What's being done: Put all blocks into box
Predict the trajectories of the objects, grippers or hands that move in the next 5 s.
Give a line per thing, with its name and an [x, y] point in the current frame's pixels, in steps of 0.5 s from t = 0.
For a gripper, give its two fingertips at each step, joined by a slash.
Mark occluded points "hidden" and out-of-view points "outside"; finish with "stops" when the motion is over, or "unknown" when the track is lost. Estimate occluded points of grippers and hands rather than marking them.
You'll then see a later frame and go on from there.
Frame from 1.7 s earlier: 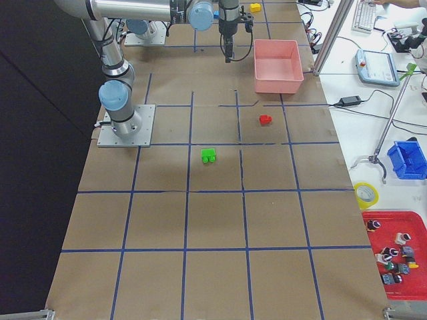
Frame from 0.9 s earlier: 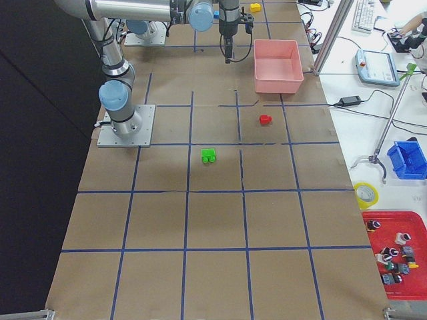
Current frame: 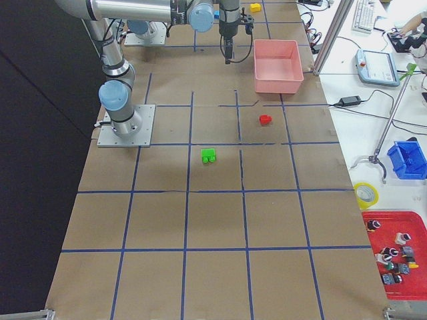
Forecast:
robot's left gripper: outside outside outside outside outside [229, 2]/[224, 7] [228, 11]/[223, 16] [228, 15]/[222, 21] stops
robot's right gripper: [227, 52]/[228, 64] [227, 52]/[228, 65] [229, 66]/[231, 80] [229, 96]/[233, 111] [224, 118]/[227, 134] [219, 134]/[221, 149] [212, 142]/[214, 158] [210, 145]/[212, 160] [208, 148]/[210, 164] [206, 151]/[207, 165] [206, 152]/[207, 163]

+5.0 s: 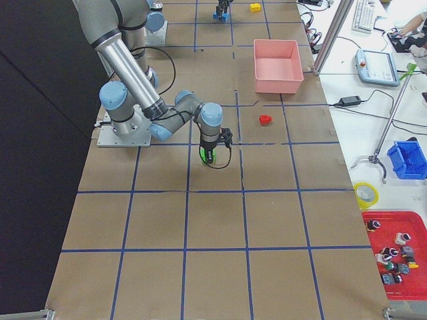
green block: [208, 155] [218, 146] [231, 131] [249, 100] [268, 68] [277, 55] [277, 61] [276, 67] [276, 71] [276, 71] hidden
blue block: [221, 15] [224, 11] [226, 7] hidden hidden hidden hidden hidden hidden [270, 58] [269, 58]
robot's left gripper: [226, 18]/[222, 22] [228, 15]/[224, 19] outside/[235, 2] outside outside/[264, 2] [269, 17]/[273, 21] [271, 35]/[276, 39] [271, 37]/[276, 41] [272, 31]/[278, 36] [272, 7]/[276, 13] outside
robot's right gripper: [206, 152]/[207, 163] [213, 148]/[214, 159] [241, 118]/[242, 129] [260, 92]/[262, 103] [270, 63]/[270, 73] [280, 48]/[278, 58] [280, 44]/[277, 57] [282, 47]/[279, 62] [284, 64]/[283, 80] [275, 85]/[277, 100] [266, 102]/[270, 114]

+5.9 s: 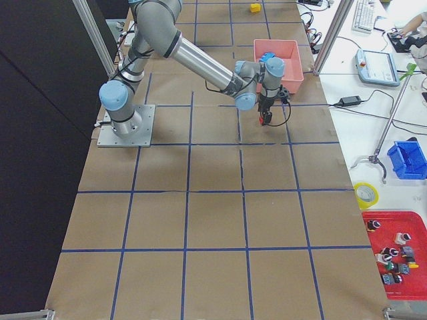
red block: [266, 120] [267, 117] [268, 114] [271, 107] [278, 85] [279, 71] [274, 65] [271, 64] [267, 65] stops
robot's left gripper: outside/[258, 3] [254, 0]/[257, 6] [253, 2]/[257, 8] [255, 4]/[259, 9] [255, 5]/[259, 10] [255, 8]/[259, 14] [254, 9]/[258, 14] [255, 10]/[258, 13] outside/[263, 2] outside/[272, 1] [272, 18]/[277, 22]
robot's right gripper: [260, 113]/[263, 126] [261, 114]/[264, 127] [260, 118]/[262, 124] [266, 112]/[267, 117] [275, 83]/[276, 89] [276, 56]/[276, 62] [275, 50]/[274, 56] [277, 46]/[276, 61] [276, 56]/[279, 71] [256, 50]/[258, 66] [231, 40]/[233, 55]

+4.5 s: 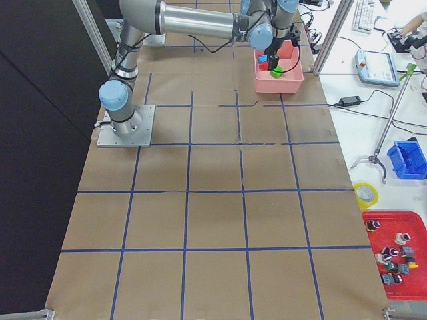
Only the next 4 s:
yellow block: hidden hidden hidden [271, 54] [268, 63] [265, 71] stops
robot's left gripper: outside/[272, 1] [272, 18]/[277, 22] [269, 44]/[275, 48] [269, 50]/[276, 55] [267, 28]/[274, 35] [252, 1]/[255, 8] outside outside outside
robot's right gripper: [256, 50]/[258, 65] [231, 40]/[232, 55] [223, 43]/[224, 56] [226, 42]/[227, 55] stops

